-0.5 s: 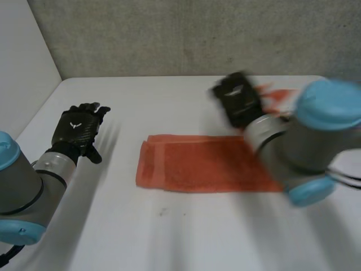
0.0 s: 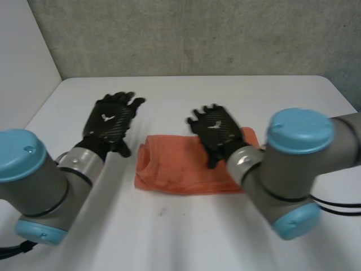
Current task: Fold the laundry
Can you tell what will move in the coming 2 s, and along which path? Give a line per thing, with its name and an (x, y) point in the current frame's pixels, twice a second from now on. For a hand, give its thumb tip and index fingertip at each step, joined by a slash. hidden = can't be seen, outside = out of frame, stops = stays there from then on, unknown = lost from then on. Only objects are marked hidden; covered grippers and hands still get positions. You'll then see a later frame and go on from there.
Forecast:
orange towel: (199, 163) (203, 162) (179, 163) (175, 165) (175, 165)
left hand: (127, 154)/(143, 100) (162, 160)/(180, 105) (132, 153)/(145, 96) (163, 166)/(174, 112) (139, 159)/(147, 105)
right hand: (211, 166)/(189, 120) (270, 173)/(256, 144) (197, 178)/(173, 134) (201, 167)/(188, 122) (208, 142)/(197, 95)

